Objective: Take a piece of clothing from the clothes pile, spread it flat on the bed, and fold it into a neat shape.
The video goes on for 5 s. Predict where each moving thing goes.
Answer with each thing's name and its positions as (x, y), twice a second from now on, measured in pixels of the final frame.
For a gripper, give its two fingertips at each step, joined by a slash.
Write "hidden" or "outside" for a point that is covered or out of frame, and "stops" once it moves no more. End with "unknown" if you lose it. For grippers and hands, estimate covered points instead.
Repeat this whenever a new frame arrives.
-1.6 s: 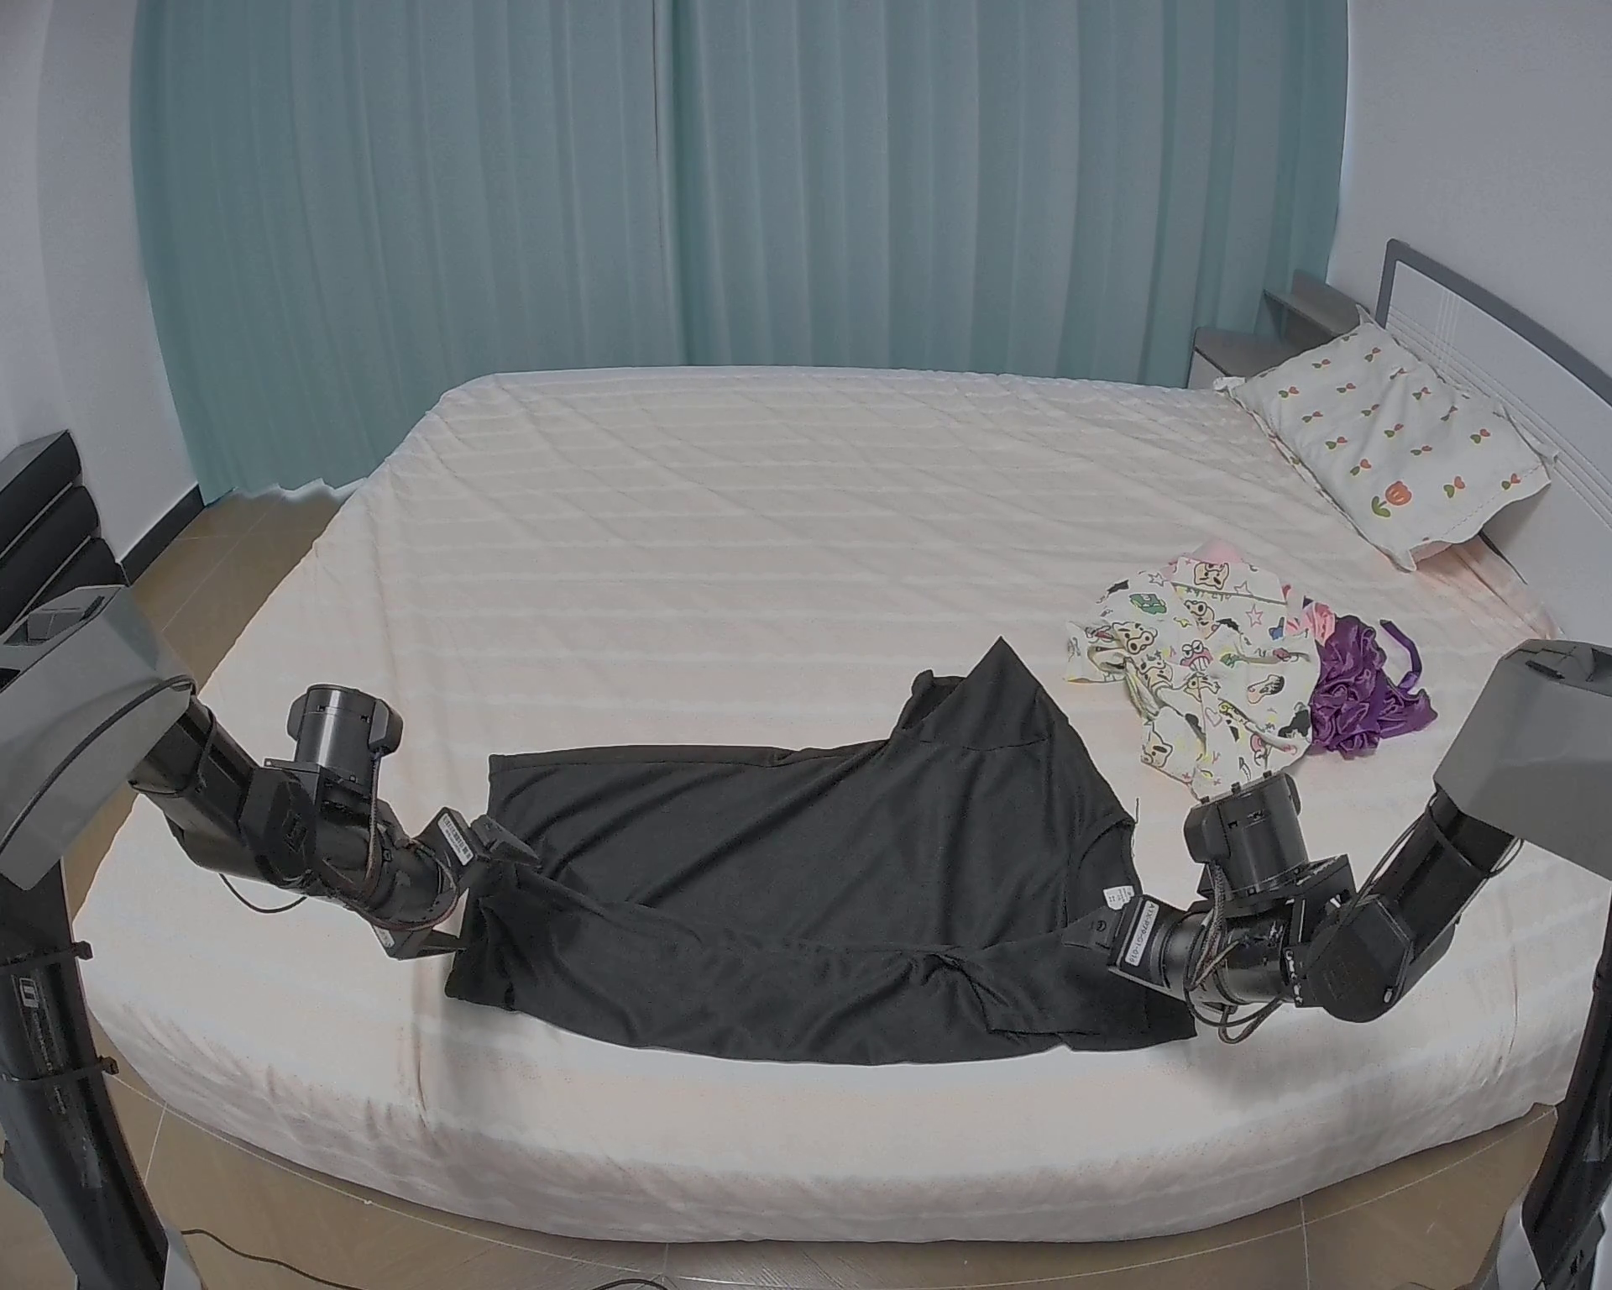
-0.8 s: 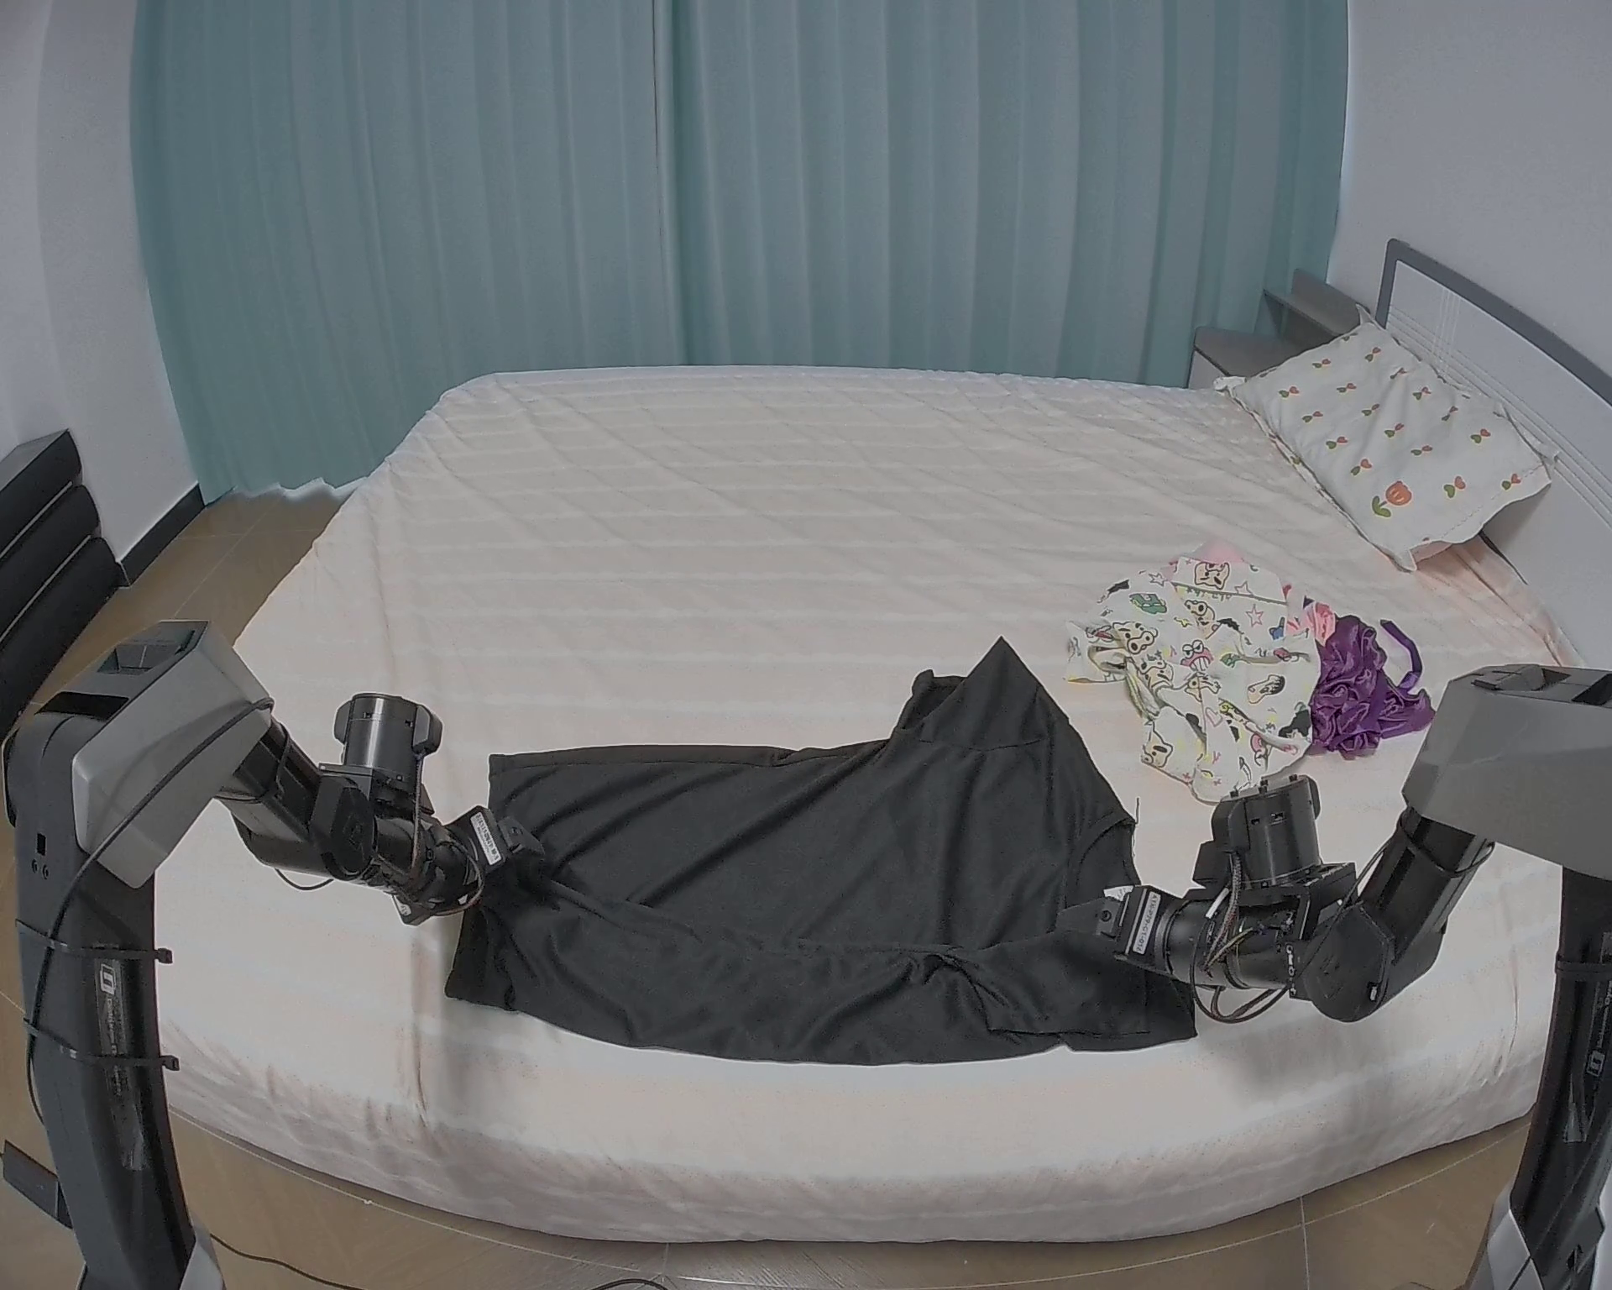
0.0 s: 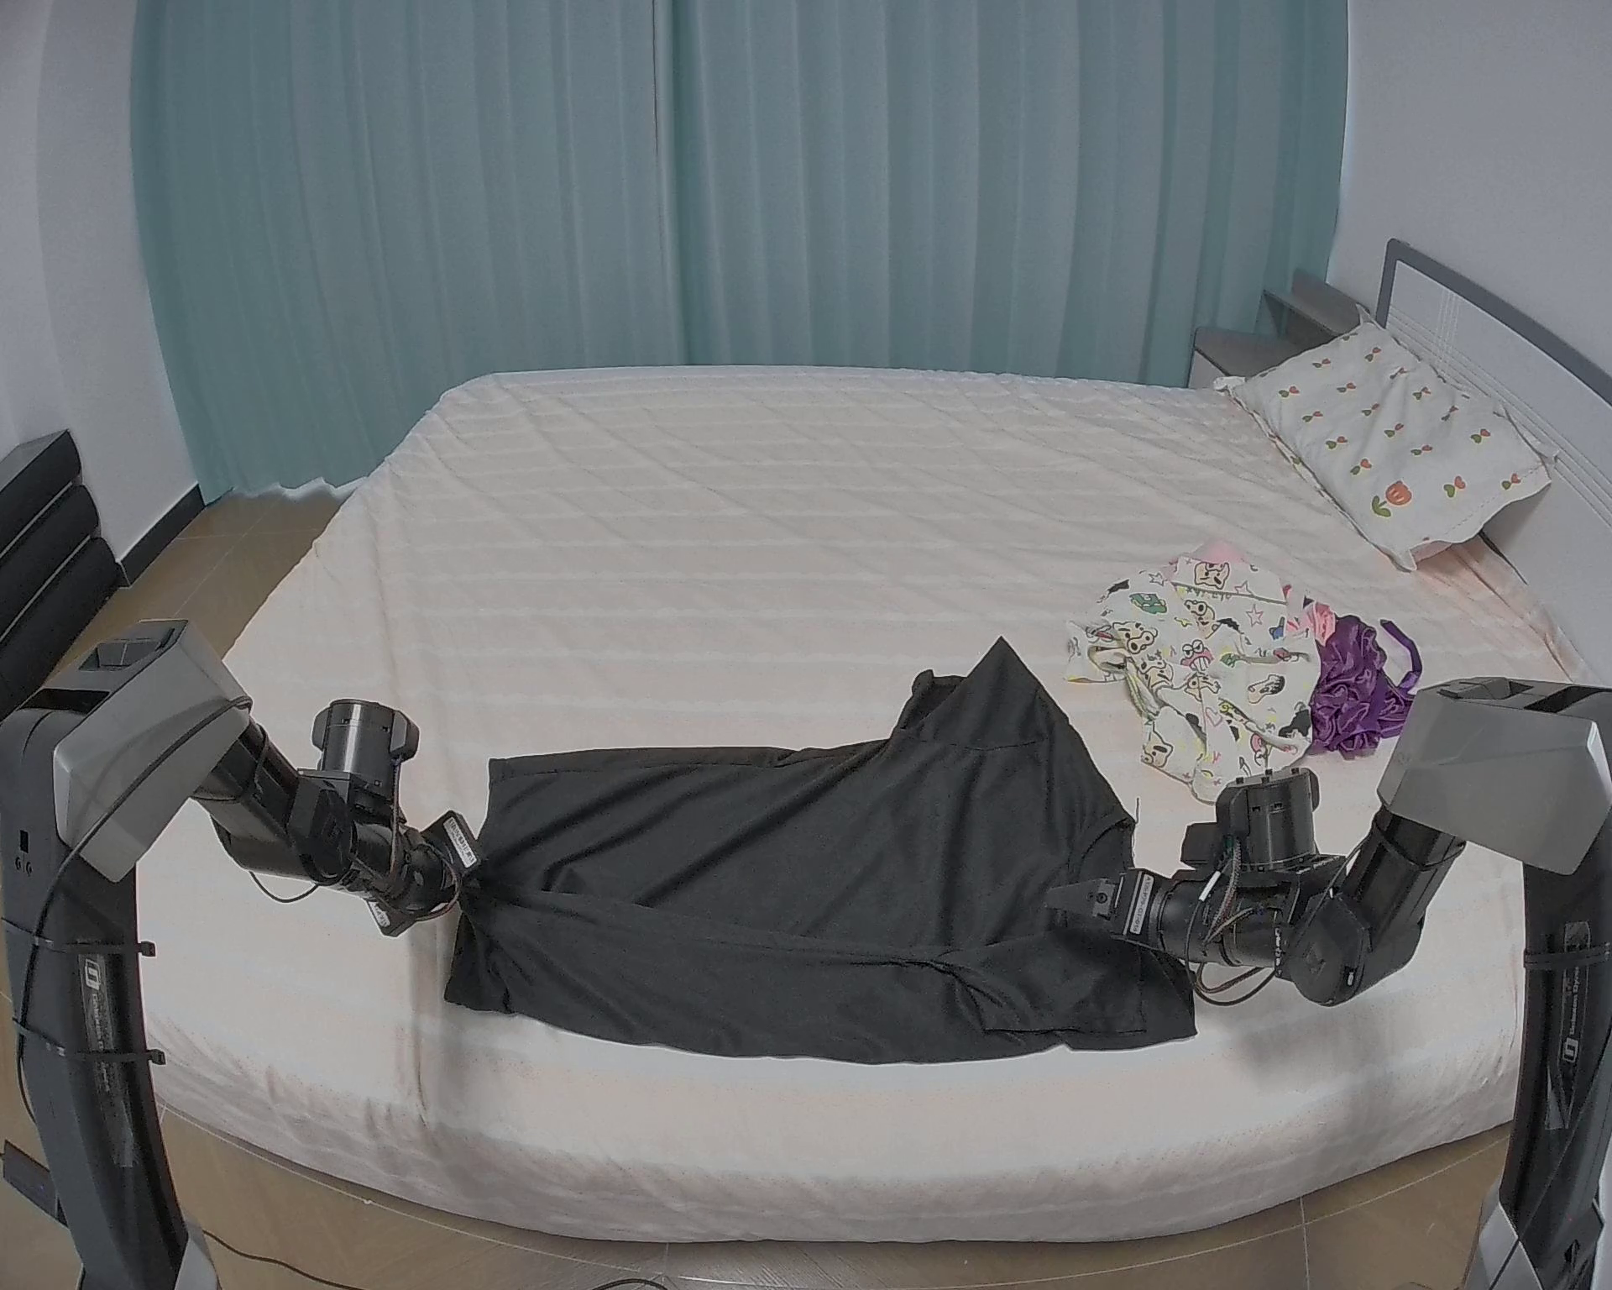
robot's left gripper: (468, 891)/(473, 887) (468, 888)/(473, 884) (468, 888)/(473, 884) (466, 887)/(471, 883) (450, 883)/(455, 878) (431, 919)/(437, 915) (437, 906)/(442, 903) (412, 937)/(498, 885) (442, 833)/(519, 779) (497, 806)/(523, 788) (503, 725)/(506, 721)
robot's right gripper: (1056, 894)/(1132, 921) (1062, 903)/(1139, 920) (1085, 924)/(1114, 930) (1120, 895)/(1123, 897) (1132, 863)/(1136, 865) (1147, 863)/(1150, 864) (1154, 869)/(1157, 870) (1146, 876)/(1149, 878) stops

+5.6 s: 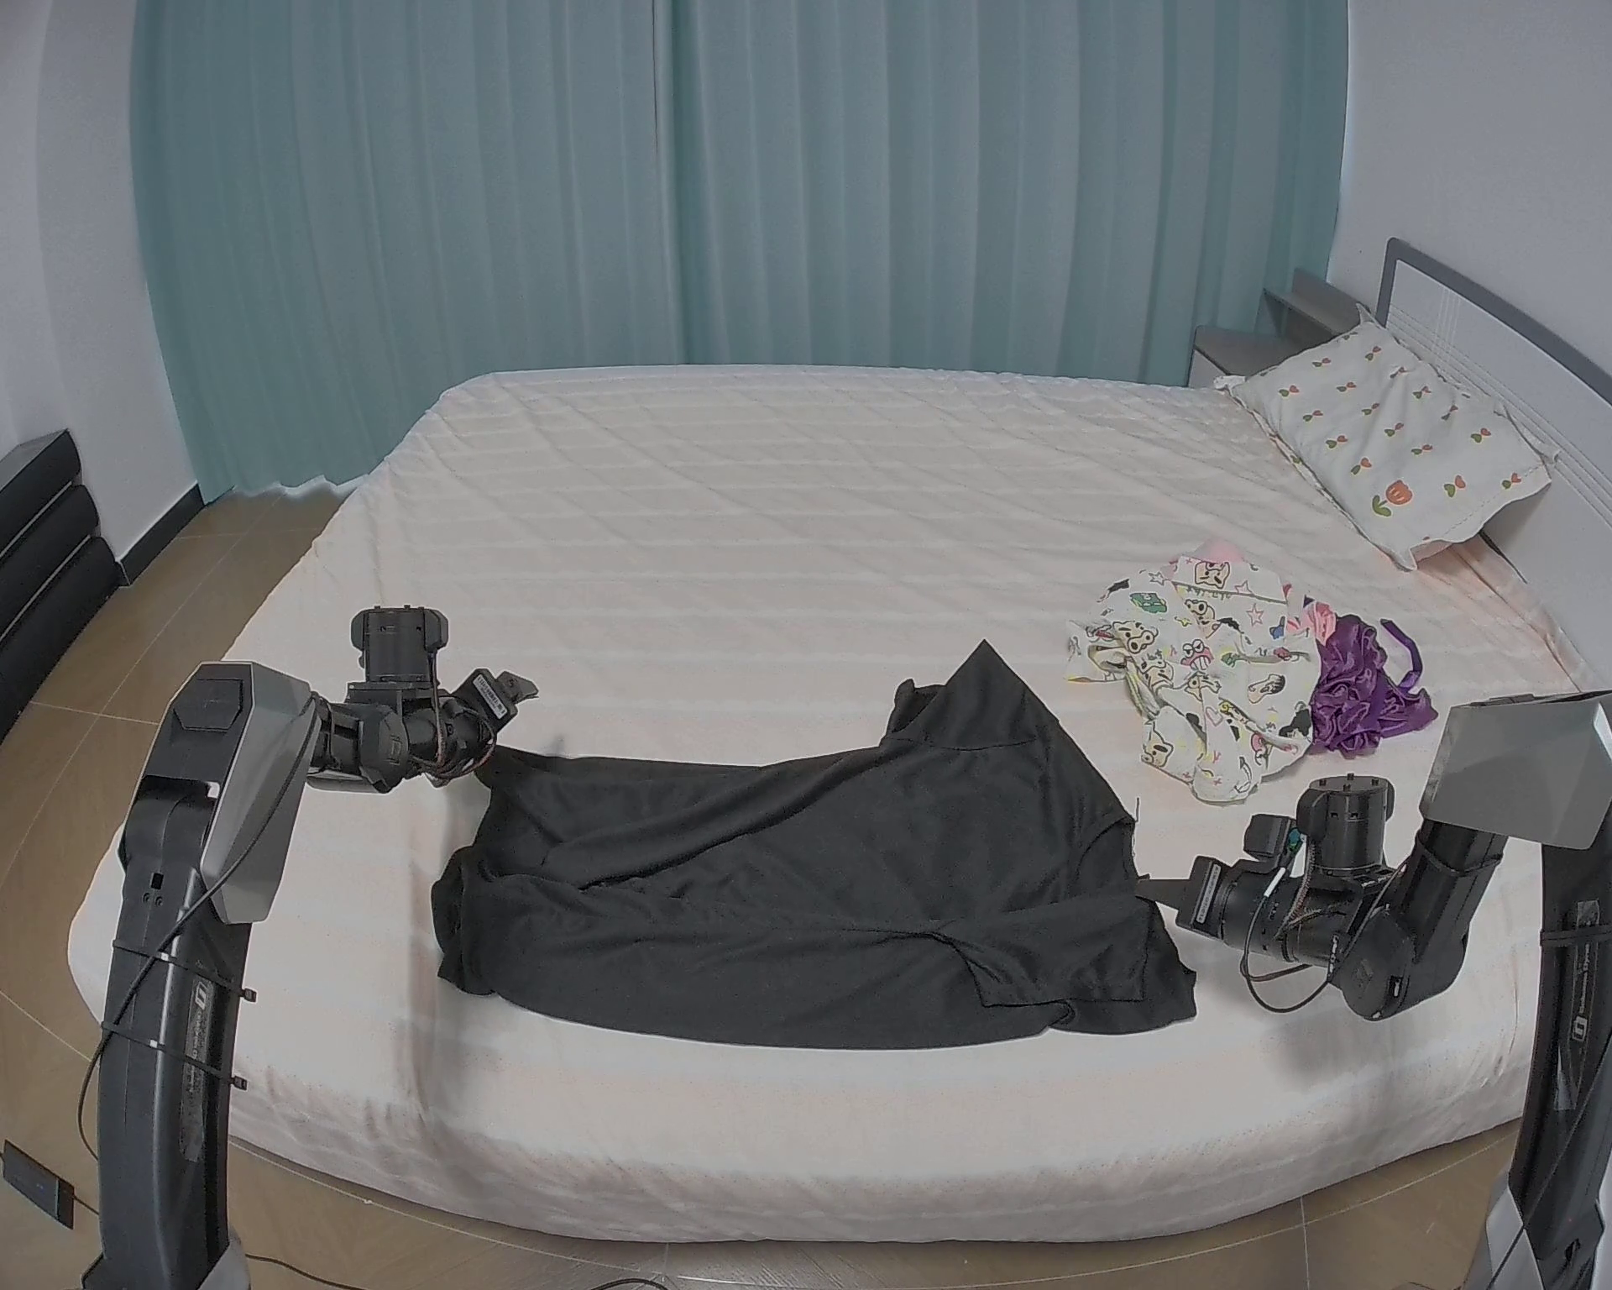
robot's left gripper: (471, 750)/(529, 694) (460, 825)/(519, 760) (443, 876)/(511, 826) (450, 864)/(522, 817) (458, 877)/(519, 846) (467, 872)/(472, 869) (420, 891)/(426, 888) (397, 997)/(402, 996) (387, 1016)/(392, 1015) (404, 926)/(409, 924) (447, 892)/(452, 890)
robot's right gripper: (1140, 884)/(1144, 886) (1139, 888)/(1143, 889) (1129, 892)/(1132, 893) (1128, 891)/(1131, 892) (1129, 891)/(1132, 892) (1144, 873)/(1147, 874) (1164, 849)/(1168, 850) (1180, 868)/(1183, 869) (1180, 855)/(1182, 857) (1147, 830)/(1150, 832) (1130, 843)/(1133, 845)

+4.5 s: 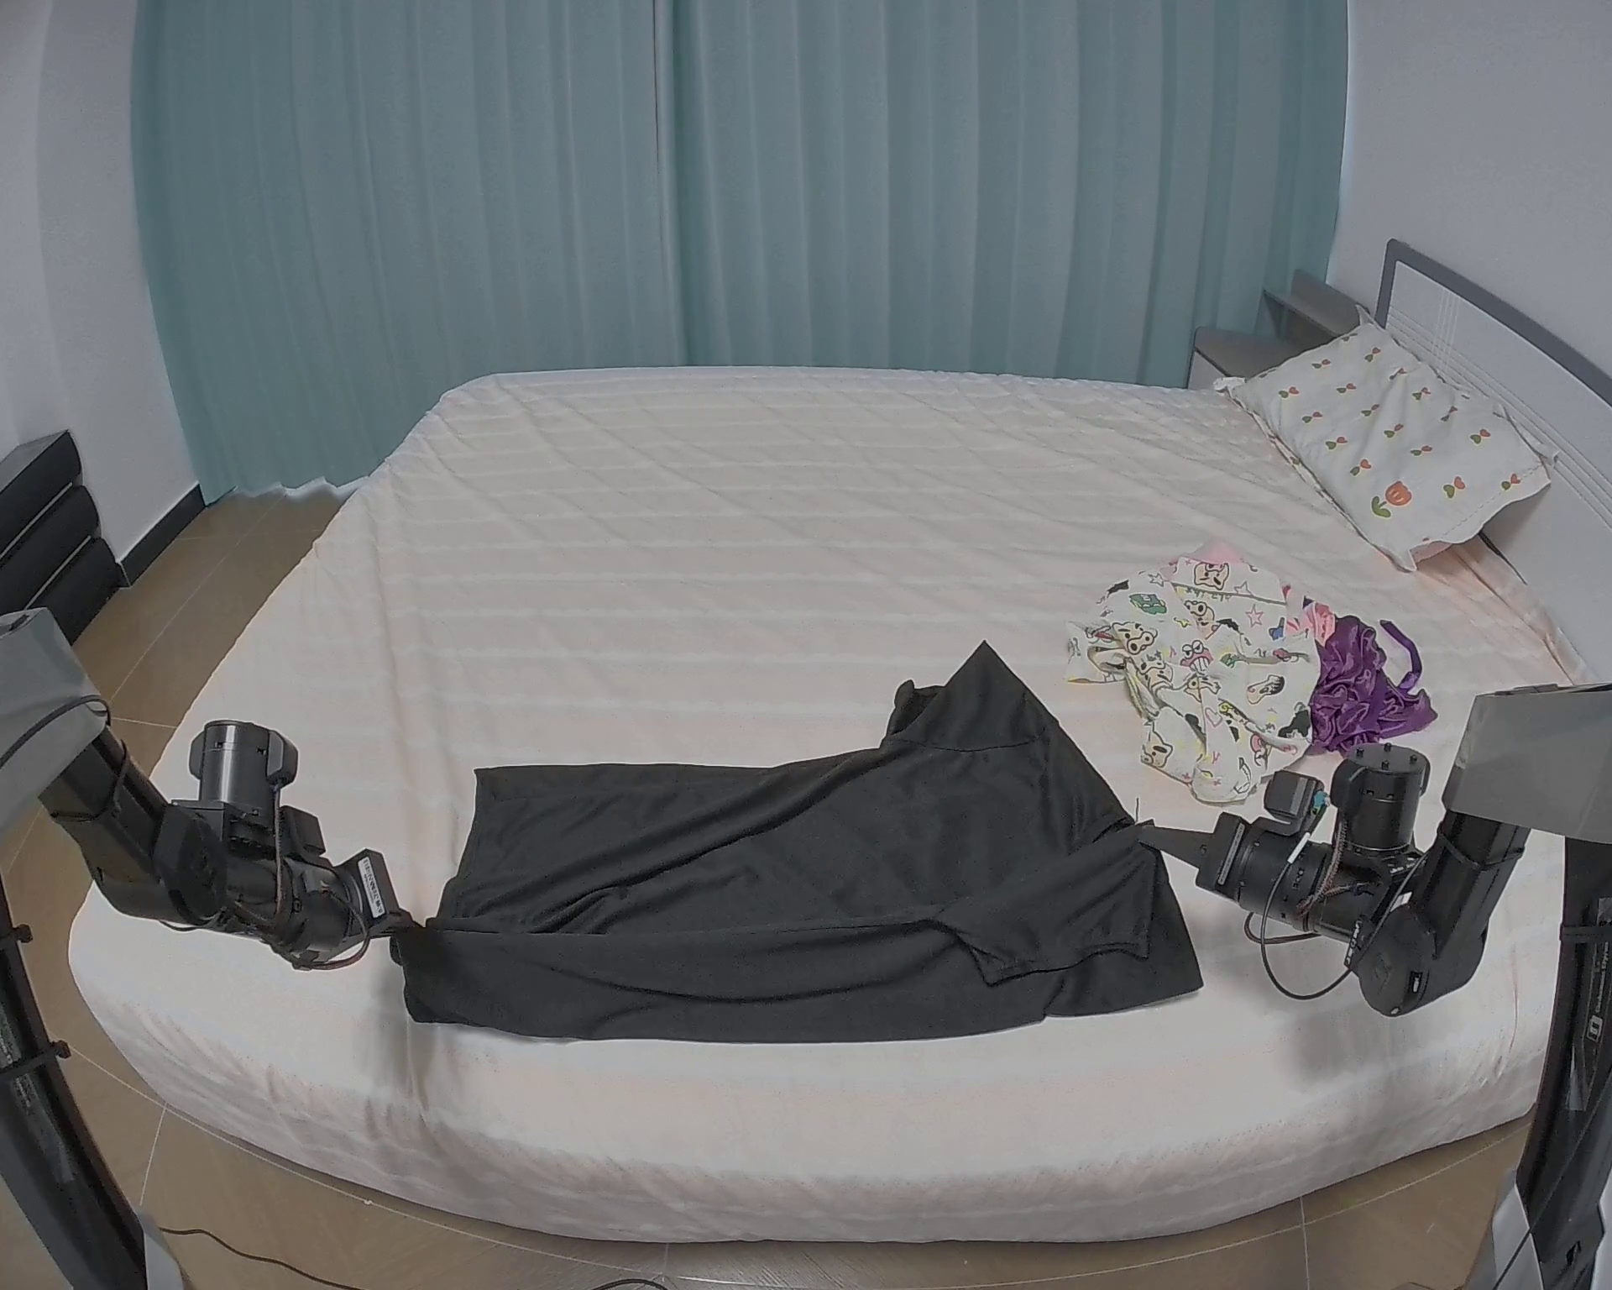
black T-shirt: (816, 882) (817, 882) (818, 882) (819, 891) (821, 962) (821, 986) (817, 982) (813, 976) (811, 973) (812, 958) (813, 944)
robot's left gripper: (404, 926)/(409, 924) (447, 892)/(452, 890) (420, 927)/(499, 878) (421, 909)/(484, 831) (417, 888)/(479, 809) (425, 892)/(502, 840) (466, 861)/(479, 853) (451, 792)/(455, 789) (426, 819)/(483, 768) (410, 877)/(474, 811) (422, 846)/(481, 773)
robot's right gripper: (1147, 830)/(1150, 832) (1130, 843)/(1133, 845) (1099, 829)/(1154, 864) (1132, 775)/(1169, 837) (1128, 788)/(1164, 850) (1129, 788)/(1164, 850) (1129, 788)/(1164, 850) (1130, 787)/(1164, 849) (1128, 791)/(1162, 853) (1128, 796)/(1163, 858) (1121, 803)/(1157, 865)

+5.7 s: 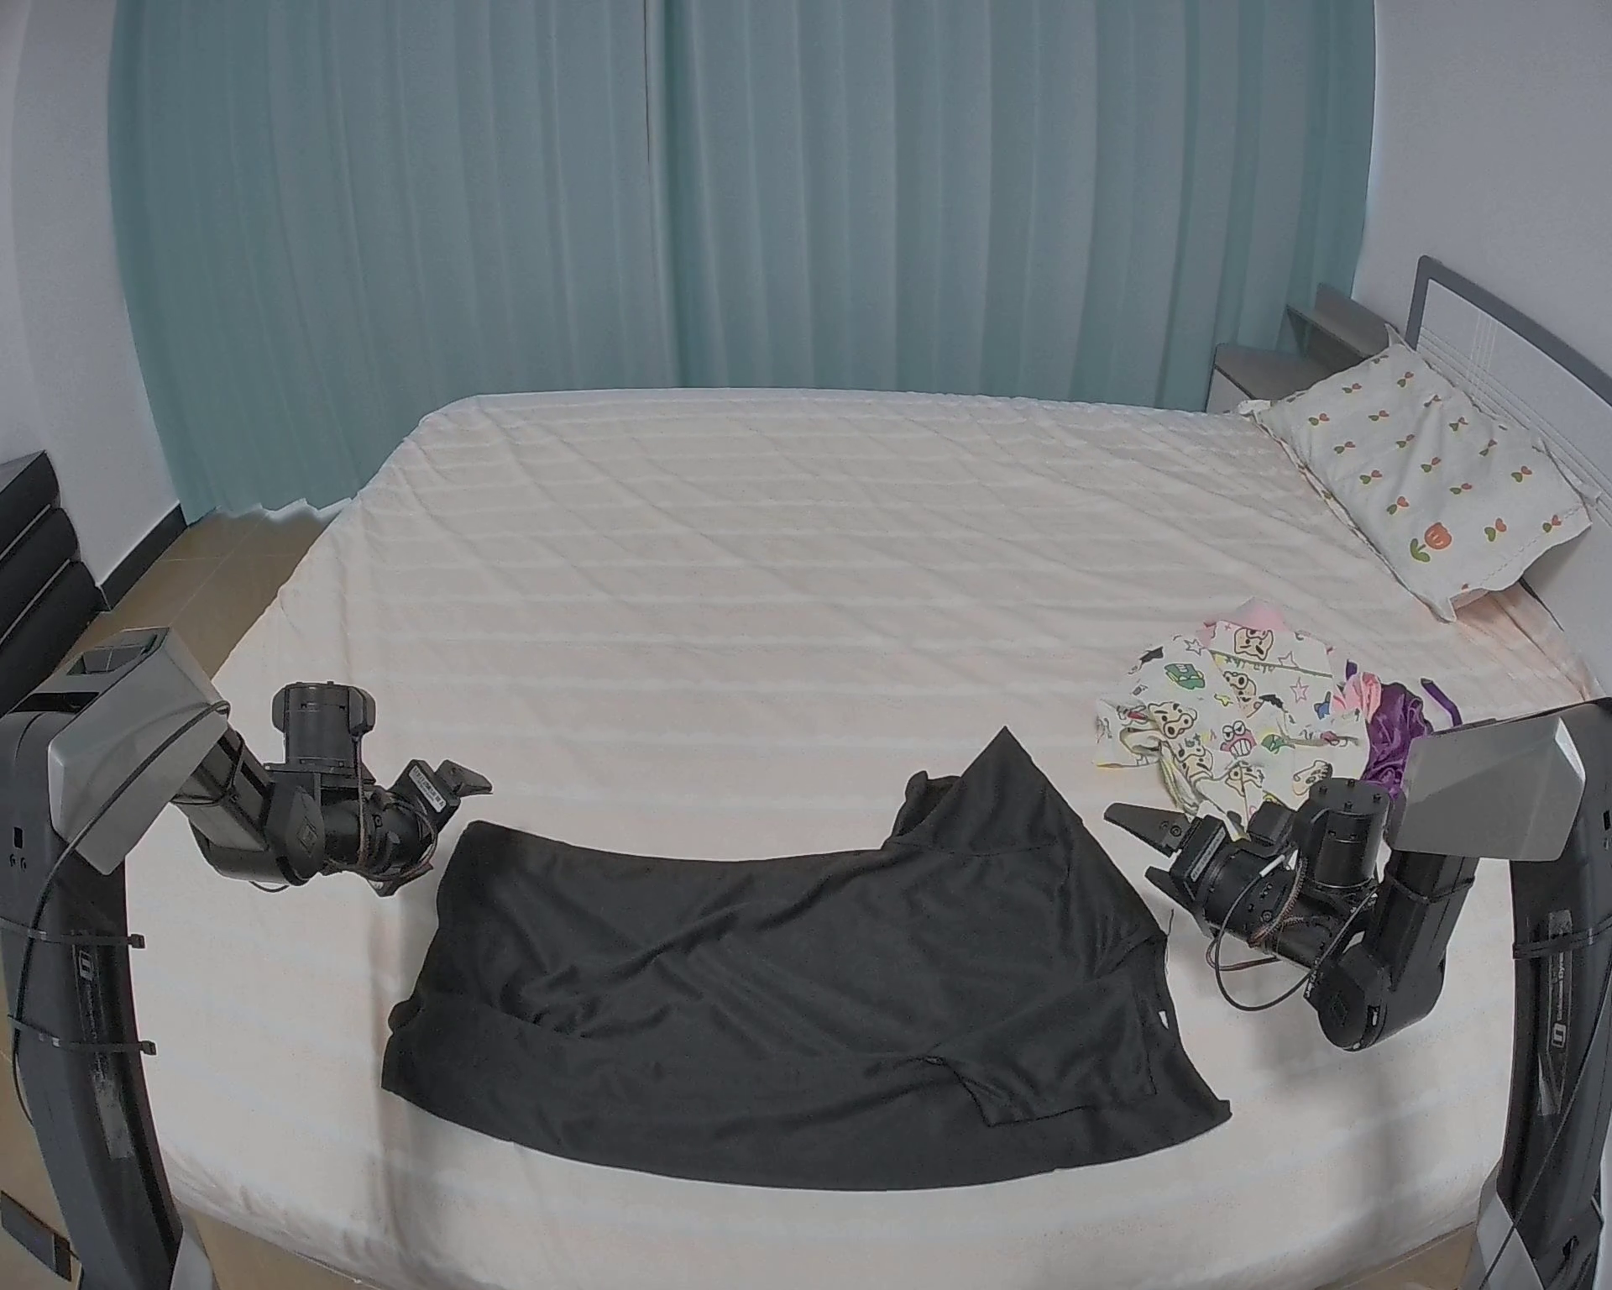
robot's left gripper: (427, 863)/(484, 788) (441, 872)/(502, 800) (440, 875)/(502, 805) (436, 864)/(501, 807) (464, 842)/(468, 838) (449, 836)/(453, 831) (443, 840)/(447, 836) (443, 840)/(447, 836) (444, 840)/(447, 836) (432, 823)/(435, 819) (418, 811)/(421, 807)
robot's right gripper: (1112, 810)/(1150, 870) (1103, 821)/(1146, 875) (1085, 869)/(1141, 910) (1065, 880)/(1125, 918) (1046, 845)/(1115, 880) (1007, 764)/(1087, 779) (988, 789)/(1065, 800) (997, 799)/(1072, 812) (1020, 803)/(1046, 810) (1054, 775)/(1057, 777) (1084, 729)/(1088, 731)

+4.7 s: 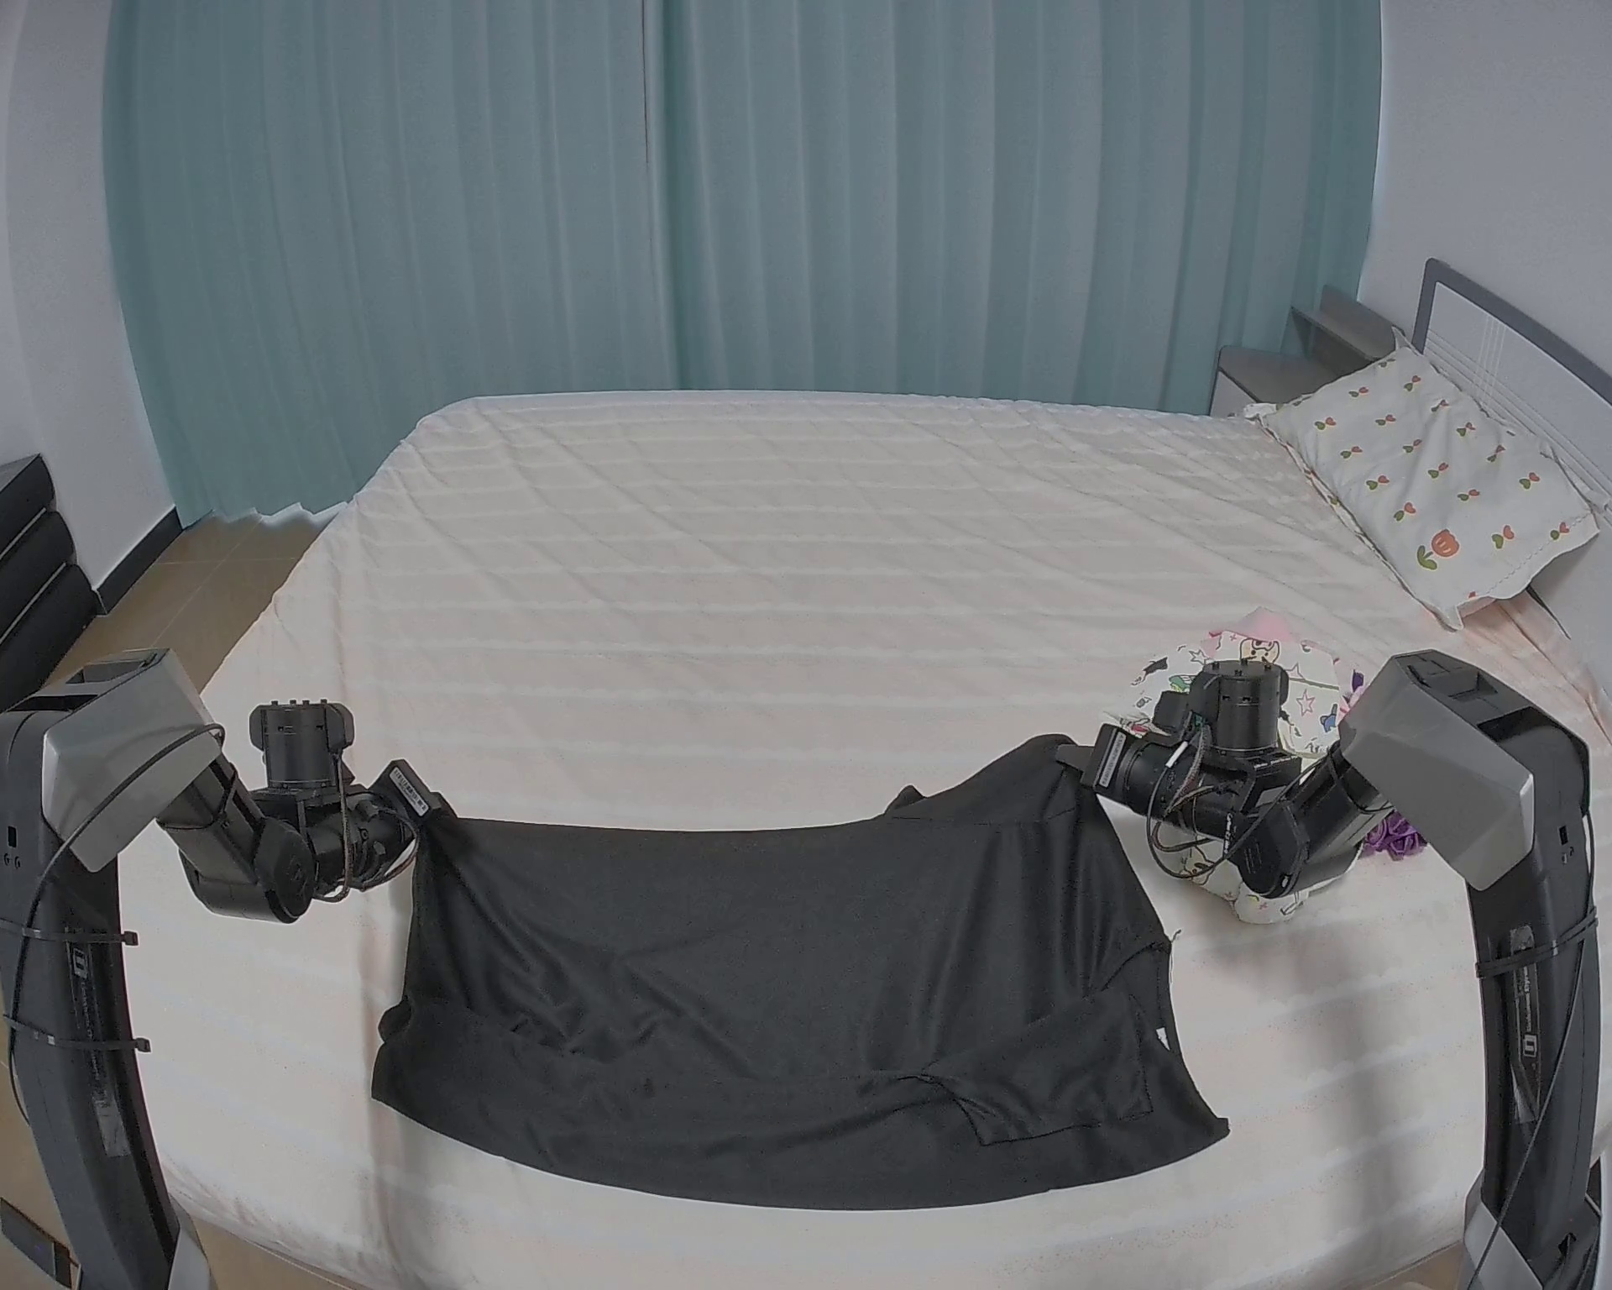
black T-shirt: (803, 985) (803, 967) (806, 988) (807, 1023) (809, 1051) stops
robot's left gripper: (426, 814)/(430, 810) (412, 813)/(417, 809) (405, 848)/(410, 845) (400, 956)/(405, 954) (376, 1044)/(438, 1032) (341, 1043)/(417, 998) (385, 980)/(444, 897) (423, 991)/(484, 911) (424, 998)/(486, 919) (403, 965)/(466, 887) (398, 965)/(472, 907)
robot's right gripper: (1065, 751)/(1069, 752) (1096, 732)/(1099, 735) (1105, 766)/(1108, 768) (1123, 895)/(1127, 896) (1090, 973)/(1135, 979) (1093, 892)/(1155, 919) (1038, 917)/(1110, 939) (1061, 966)/(1089, 970) (1105, 986)/(1109, 986) (1077, 971)/(1150, 981) (1082, 957)/(1152, 973)

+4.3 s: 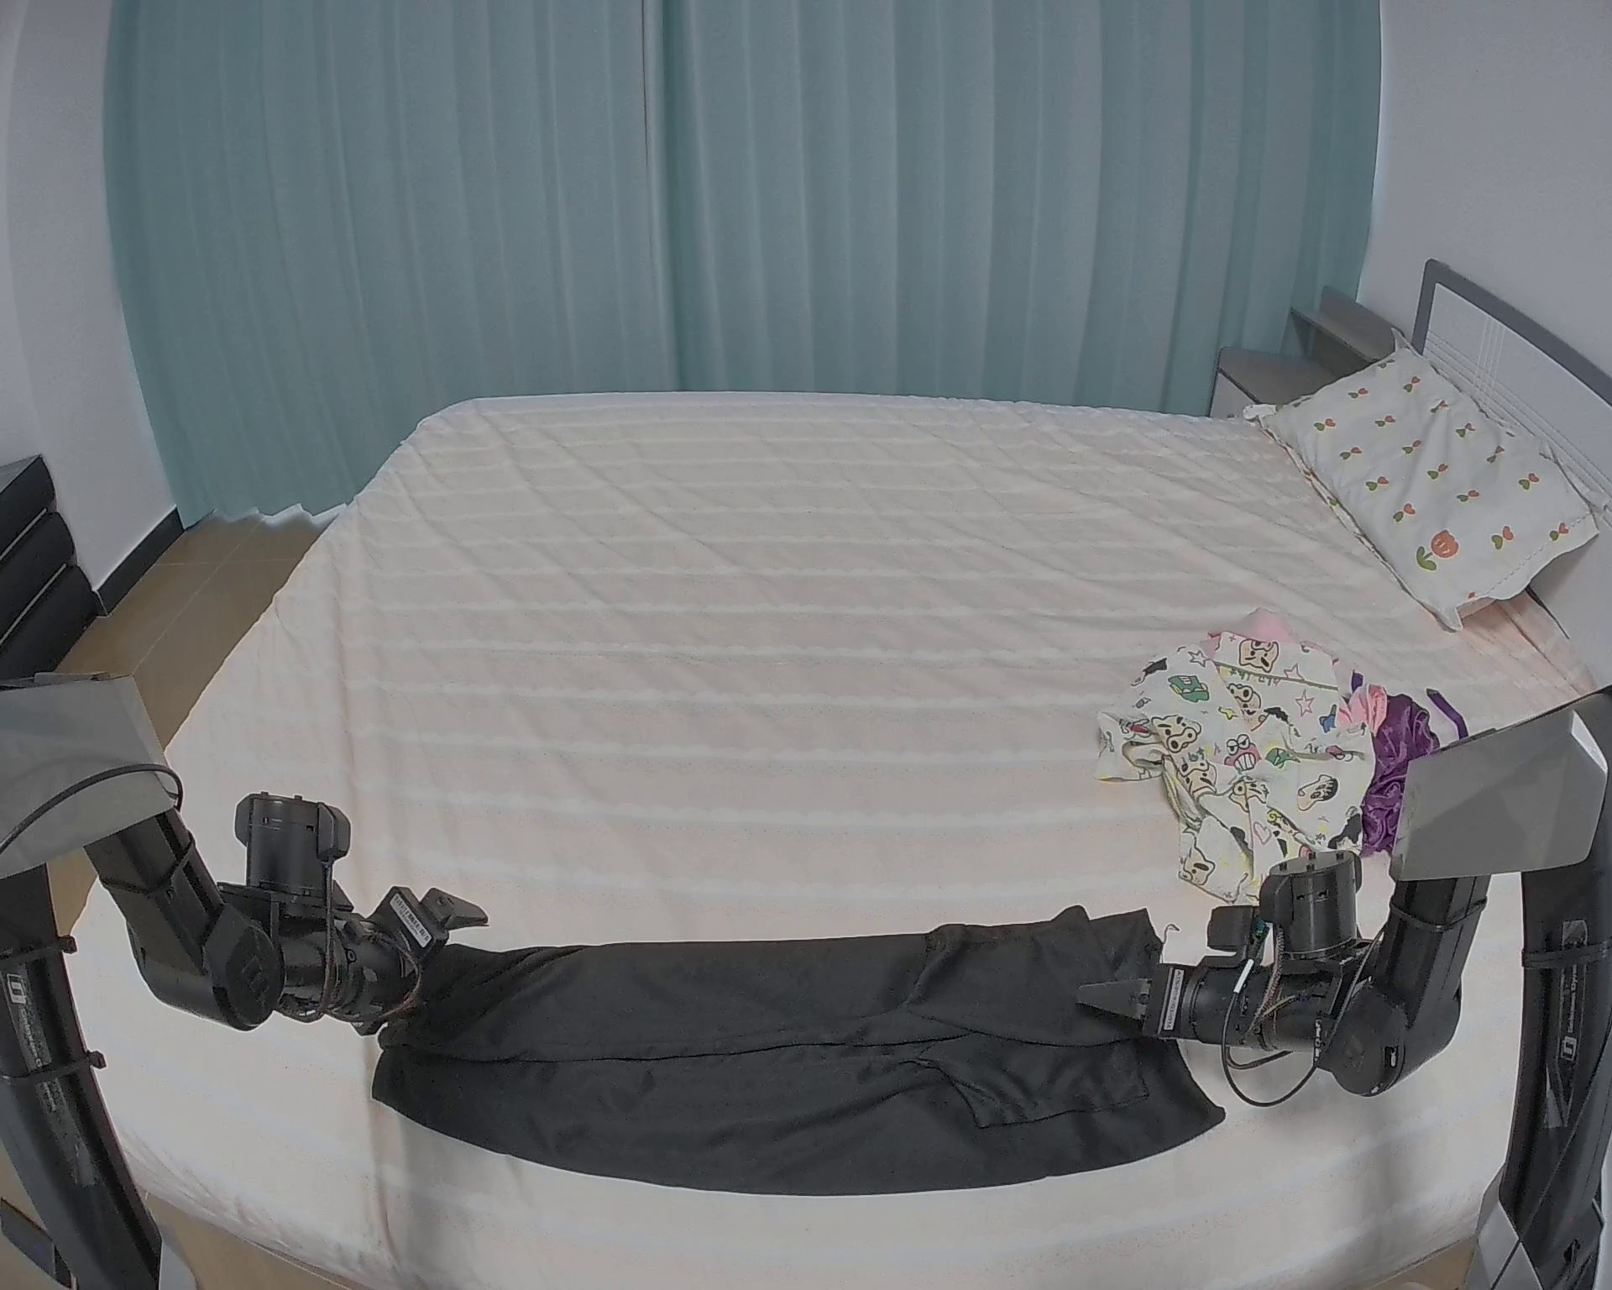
black T-shirt: (809, 1053) (808, 1052) (807, 1052) (806, 1051) (803, 1048) (803, 1046) (803, 1024) (803, 952) stops
robot's left gripper: (418, 998)/(481, 919) (393, 948)/(466, 884) (423, 955)/(452, 933) (408, 927)/(412, 923) (397, 902)/(400, 898) (370, 937)/(421, 869) (353, 976)/(408, 902) (380, 1004)/(446, 940) (395, 975)/(451, 929) (403, 1006)/(408, 1004) (387, 1022)/(392, 1019)
robot's right gripper: (1085, 990)/(1134, 995) (1082, 958)/(1153, 974) (1080, 962)/(1151, 978) (1076, 970)/(1147, 986) (1075, 974)/(1146, 989) (1077, 973)/(1147, 990) (1105, 922)/(1172, 944) (1099, 926)/(1167, 948) (1092, 935)/(1161, 956) (1092, 978)/(1165, 988) (1103, 987)/(1178, 998)

